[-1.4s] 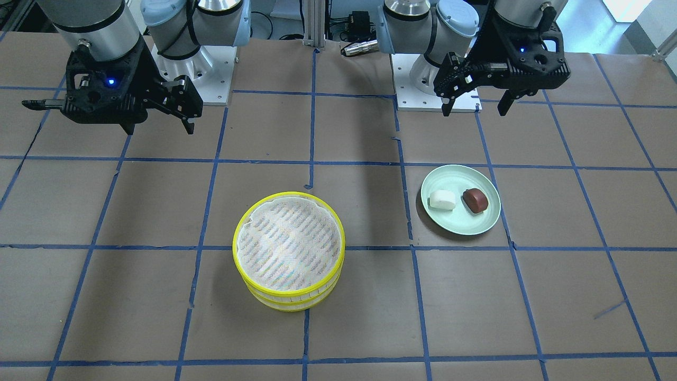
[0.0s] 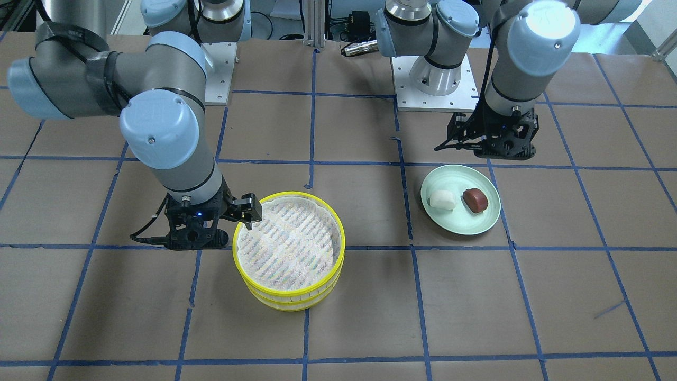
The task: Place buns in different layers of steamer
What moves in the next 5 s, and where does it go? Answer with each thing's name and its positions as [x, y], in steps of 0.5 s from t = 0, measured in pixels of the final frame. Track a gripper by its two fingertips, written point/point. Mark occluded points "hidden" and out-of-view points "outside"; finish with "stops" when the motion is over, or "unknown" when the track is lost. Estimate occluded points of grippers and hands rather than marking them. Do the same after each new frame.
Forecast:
yellow-rimmed steamer layer: [289, 246] [289, 242] [289, 239] [274, 235] [226, 229] [177, 223] [158, 220] [159, 220] [181, 224] [227, 231] [254, 234]
white bun: [442, 199] hidden hidden hidden hidden [390, 225] [367, 230] [329, 237] [307, 242] [309, 244] hidden
robot's left gripper: [503, 146]/[460, 144] [476, 199]/[439, 196] [466, 209]/[432, 206] [452, 202]/[433, 200] [446, 203]/[443, 203] [427, 219]/[424, 219] [354, 234]/[351, 234] [344, 232]/[320, 235] [414, 221]/[371, 222] [489, 187]/[451, 183] [496, 181]/[462, 176]
robot's right gripper: [244, 224]/[199, 227] [258, 238]/[220, 240] [243, 239]/[237, 239] [229, 228]/[225, 228] [157, 231]/[152, 231] [109, 231]/[105, 231] [108, 230]/[104, 231] [109, 230]/[105, 231] [116, 230]/[111, 231] [186, 226]/[182, 226] [240, 222]/[236, 222]

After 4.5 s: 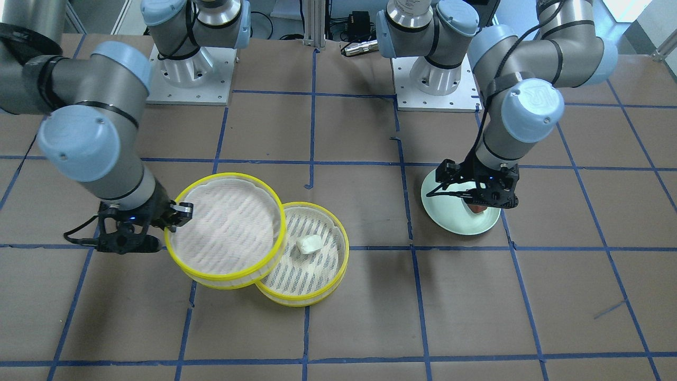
yellow-rimmed steamer layer: [225, 231] [252, 234] [279, 237] [297, 239] [297, 240] [297, 240] [293, 241] stops
brown bun: [475, 199] [475, 199] [475, 199] [468, 199] [445, 199] [422, 199] [378, 215] [343, 232] [330, 241] [317, 250] [310, 253]
robot's left gripper: [487, 189]/[448, 185] [496, 180]/[462, 175] [493, 193]/[463, 190] [479, 197]/[471, 196] [460, 193]/[456, 193] [413, 190]/[409, 190] [372, 205]/[368, 205] [331, 220]/[327, 220] [317, 216]/[305, 218] [340, 216]/[299, 218] [422, 212]/[376, 205]
robot's right gripper: [179, 227]/[175, 227] [238, 222]/[234, 221] [245, 225]/[241, 224] [247, 229]/[243, 228] [249, 230]/[245, 229] [248, 231]/[239, 229] [241, 234]/[230, 233] [237, 234]/[220, 231] [201, 182]/[160, 178] [188, 138]/[137, 138] [190, 139]/[137, 138]

